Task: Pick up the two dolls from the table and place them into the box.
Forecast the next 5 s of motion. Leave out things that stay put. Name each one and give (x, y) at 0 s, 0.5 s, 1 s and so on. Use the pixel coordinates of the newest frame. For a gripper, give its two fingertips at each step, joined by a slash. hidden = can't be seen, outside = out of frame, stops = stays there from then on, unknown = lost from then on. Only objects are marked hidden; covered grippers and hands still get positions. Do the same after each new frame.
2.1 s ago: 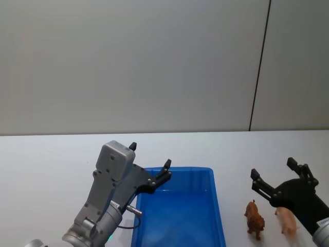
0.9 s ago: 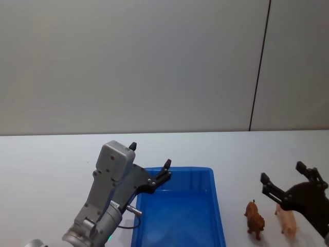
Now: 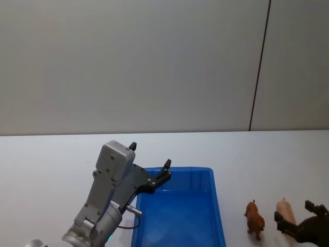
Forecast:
pink toy pig: (286, 218) (286, 218) (285, 216) (278, 203) (256, 182) (223, 182) (194, 207) (177, 222) stops
robot's right gripper: (276, 216)/(306, 205) (273, 227)/(301, 218) (277, 228)/(293, 222) (279, 213)/(290, 209) (256, 189)/(266, 183) (215, 186)/(224, 179) (190, 195)/(206, 181) (204, 195)/(228, 176) (236, 202)/(263, 186) (248, 222)/(275, 208) (248, 233)/(270, 223)

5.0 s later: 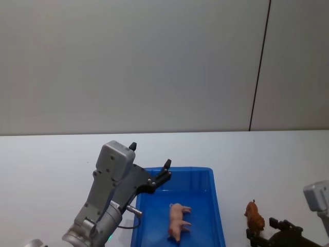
brown toy lion: (254, 220) (253, 215) (242, 195) (217, 197) (193, 223) (181, 236) (178, 239) stops
robot's left gripper: (133, 143)/(167, 160) (133, 143)/(167, 160) (133, 143)/(167, 160) (133, 143)/(167, 160) (133, 143)/(167, 160) (133, 143)/(167, 160) (133, 144)/(166, 160) (111, 158)/(146, 169) (79, 200)/(114, 205) (68, 223)/(103, 227) (70, 233)/(104, 239)
robot's right gripper: (248, 233)/(270, 223) (249, 222)/(261, 217) (241, 204)/(253, 197) (214, 189)/(224, 181) (189, 198)/(207, 183) (207, 201)/(230, 182) (235, 198)/(259, 180) (245, 196)/(269, 179) (248, 196)/(272, 179) stops

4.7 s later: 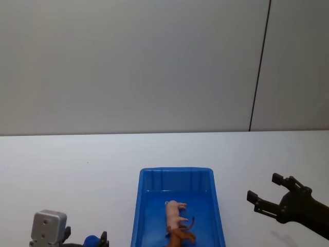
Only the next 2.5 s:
round blue toy: (93, 244) (92, 244) (93, 241) (104, 224) (120, 207) hidden
robot's left gripper: (68, 228)/(102, 233) (73, 236)/(105, 242) (82, 238)/(101, 242) (96, 213)/(111, 218) (133, 191)/(145, 196) (166, 179)/(192, 193)

